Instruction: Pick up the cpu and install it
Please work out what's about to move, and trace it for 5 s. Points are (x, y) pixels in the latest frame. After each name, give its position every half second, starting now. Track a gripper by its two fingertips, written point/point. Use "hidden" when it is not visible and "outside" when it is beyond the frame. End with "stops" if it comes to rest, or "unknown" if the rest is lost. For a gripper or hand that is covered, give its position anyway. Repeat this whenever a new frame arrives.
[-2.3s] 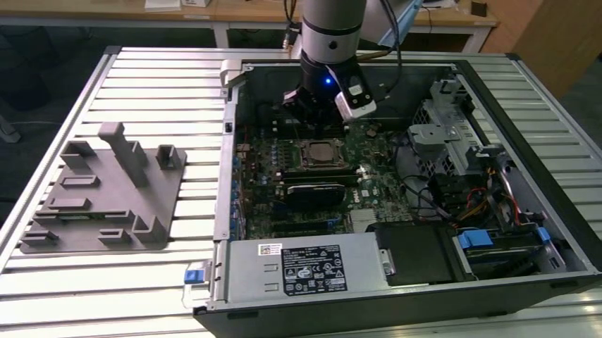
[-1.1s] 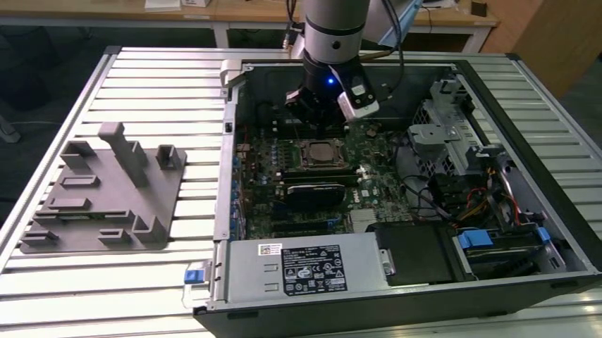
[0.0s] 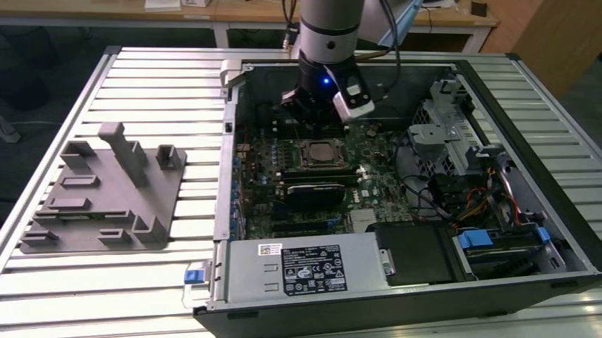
gripper: (316, 136)/(316, 136) (314, 136)/(314, 136) (312, 137)/(311, 137) (309, 137)/(308, 137) (306, 137)/(305, 137) (303, 137)/(302, 137) (300, 137)/(300, 137) (298, 137)/(297, 137) (295, 137)/(295, 137) (292, 137)/(292, 137) (289, 137)/(289, 137)

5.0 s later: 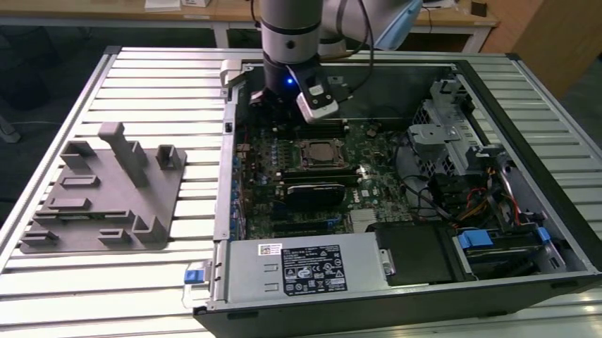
gripper: (289, 137)/(289, 137) (287, 137)/(286, 137) (285, 135)/(285, 135) (284, 132)/(284, 132) (284, 128)/(283, 128) (283, 125)/(283, 125) (283, 122)/(283, 122) (283, 119)/(283, 119) (283, 119)/(283, 119) (285, 119)/(285, 119) (289, 119)/(289, 119)

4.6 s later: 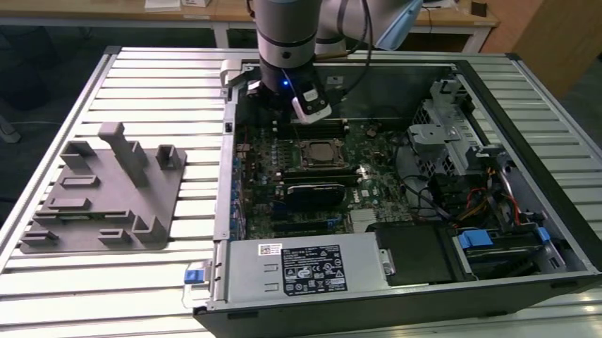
metal CPU socket lever: (295, 129) (298, 127) (302, 127) (308, 129) (314, 132) stops
gripper: (286, 119)/(285, 119) (290, 119)/(289, 119) (296, 119)/(295, 119) (301, 119)/(301, 119) (304, 120)/(304, 120) (304, 120)/(304, 120) (305, 120)/(304, 120) (305, 122)/(305, 122) (307, 123)/(306, 123) stops

